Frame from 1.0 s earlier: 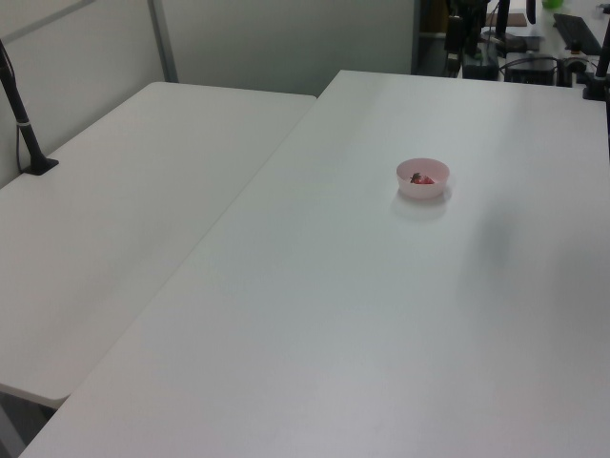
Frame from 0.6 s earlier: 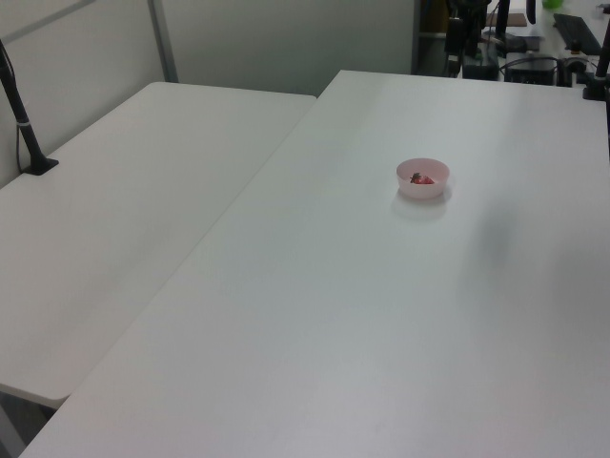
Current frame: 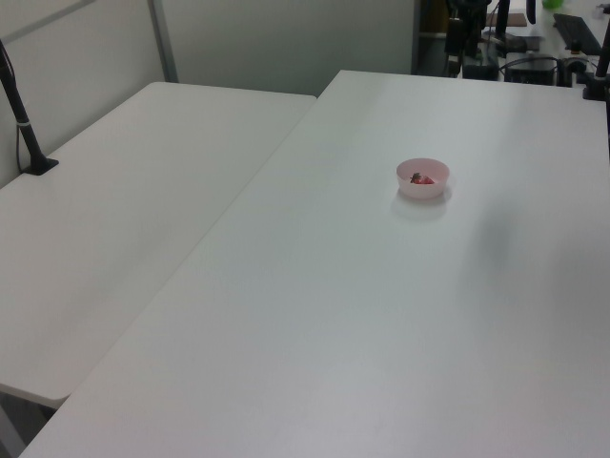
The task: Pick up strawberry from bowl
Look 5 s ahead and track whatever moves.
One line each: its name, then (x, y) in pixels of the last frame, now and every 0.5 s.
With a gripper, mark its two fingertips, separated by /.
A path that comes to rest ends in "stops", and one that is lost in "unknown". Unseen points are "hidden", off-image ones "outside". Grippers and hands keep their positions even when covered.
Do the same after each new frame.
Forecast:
red strawberry: (421, 180) (421, 180) (421, 180) (421, 180) (422, 180) (423, 176) (425, 149) (432, 122) (413, 141) stops
gripper: (471, 57)/(455, 73) (465, 71)/(458, 89) (443, 124)/(432, 142) (429, 156)/(420, 168) (427, 177)/(418, 190) (424, 180)/(419, 188) (421, 140)/(414, 147) (432, 117)/(426, 124) (412, 137)/(405, 145) (421, 92)/(404, 108) (474, 34)/(452, 48)

